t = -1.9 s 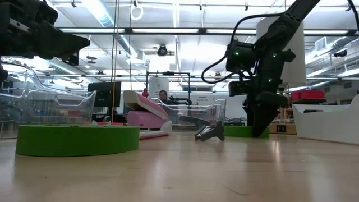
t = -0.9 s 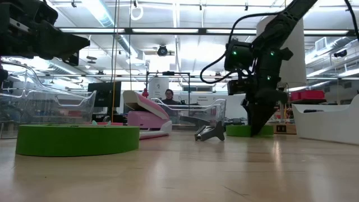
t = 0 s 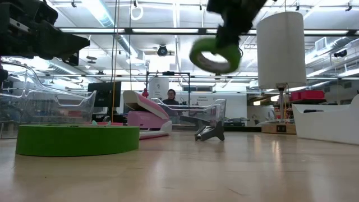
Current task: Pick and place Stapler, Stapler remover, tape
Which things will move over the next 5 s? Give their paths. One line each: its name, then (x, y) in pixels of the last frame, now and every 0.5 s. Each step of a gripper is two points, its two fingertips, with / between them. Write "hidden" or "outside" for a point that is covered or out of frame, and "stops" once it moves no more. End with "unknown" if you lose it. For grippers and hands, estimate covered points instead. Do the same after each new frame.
green tape roll: (215, 56) (192, 18) (180, 4) hidden hidden hidden hidden hidden hidden hidden hidden
robot's left gripper: (88, 43)/(87, 43) (88, 43)/(87, 42) outside outside outside outside outside outside outside outside outside
robot's right gripper: (216, 47)/(215, 51) outside outside outside outside outside outside outside outside outside outside

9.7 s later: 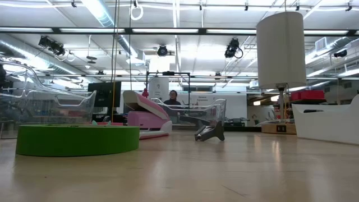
green tape roll: hidden hidden hidden (79, 22) (55, 47) (31, 72) (39, 86) (50, 114) (44, 128) stops
robot's left gripper: outside outside (89, 17)/(88, 14) (84, 31)/(85, 29) (63, 61)/(59, 59) (53, 80)/(49, 79) (54, 81)/(47, 80) (56, 81)/(45, 79) (65, 70)/(56, 66) (110, 38)/(106, 27) (129, 15)/(125, 1)

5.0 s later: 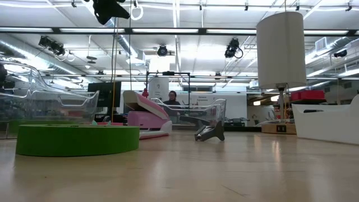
robot's right gripper: outside outside outside outside outside outside outside outside (212, 15)/(202, 35) (218, 46)/(198, 58) (221, 78)/(197, 87)

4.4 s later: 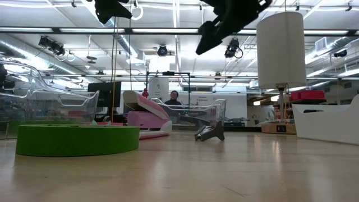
robot's right gripper: (217, 40)/(199, 53) (220, 72)/(197, 82) (224, 97)/(197, 102) (220, 106)/(193, 108) (233, 112)/(209, 114) (225, 120)/(208, 119) (221, 119)/(210, 118) (220, 119)/(208, 119) (223, 119)/(208, 119) (227, 126)/(214, 125) (225, 126)/(213, 125)

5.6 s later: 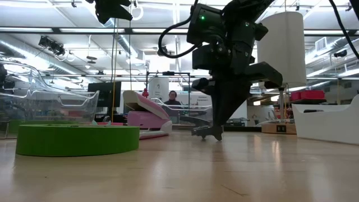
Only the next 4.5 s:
grey staple remover: (208, 131) (211, 123) (215, 109) (229, 69) (253, 48) (285, 63) (321, 90) (336, 99) hidden hidden
robot's right gripper: (219, 126)/(218, 126) (219, 126)/(219, 126) (222, 100)/(222, 100) (239, 59)/(239, 59) (264, 40)/(264, 40) (295, 55)/(295, 55) (331, 83)/(331, 83) (344, 90)/(344, 90) (349, 89)/(343, 90) (351, 87)/(337, 91)

